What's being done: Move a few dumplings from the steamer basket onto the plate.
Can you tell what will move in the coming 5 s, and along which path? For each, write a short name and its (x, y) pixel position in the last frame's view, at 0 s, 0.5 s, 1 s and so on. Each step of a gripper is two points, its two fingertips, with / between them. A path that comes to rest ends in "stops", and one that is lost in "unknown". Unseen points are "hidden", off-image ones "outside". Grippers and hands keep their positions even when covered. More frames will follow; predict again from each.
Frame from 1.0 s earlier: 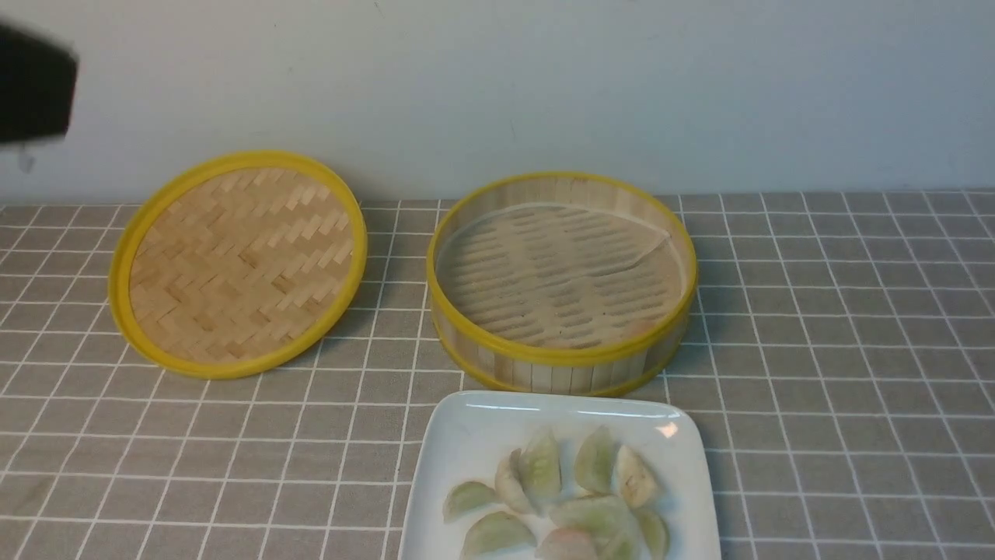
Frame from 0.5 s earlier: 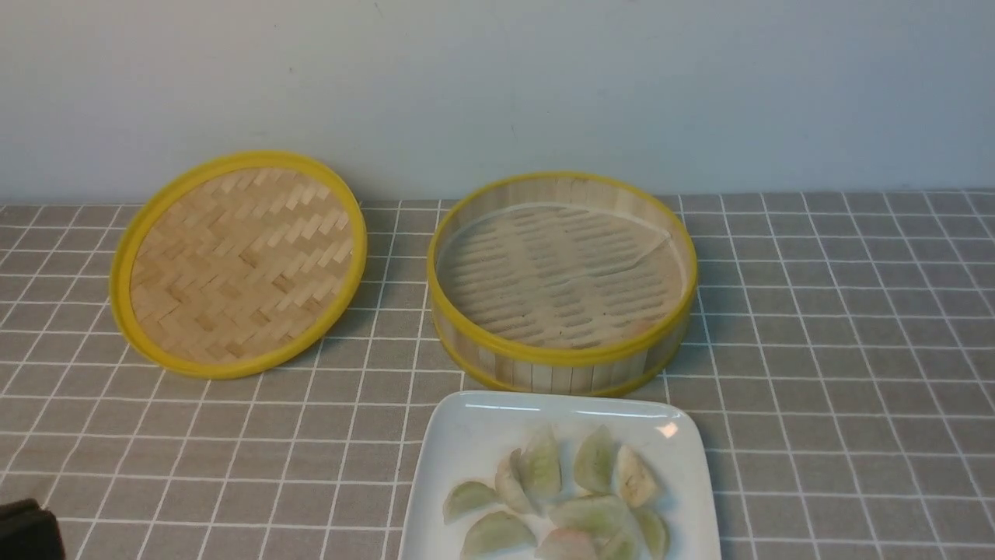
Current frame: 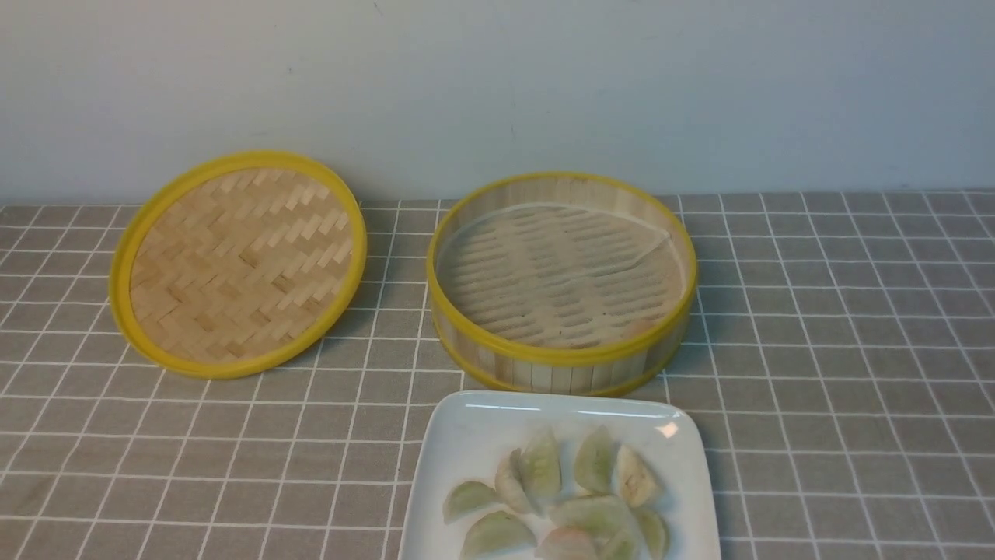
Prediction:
robot's left gripper: outside (33, 502)/(36, 503) outside stops

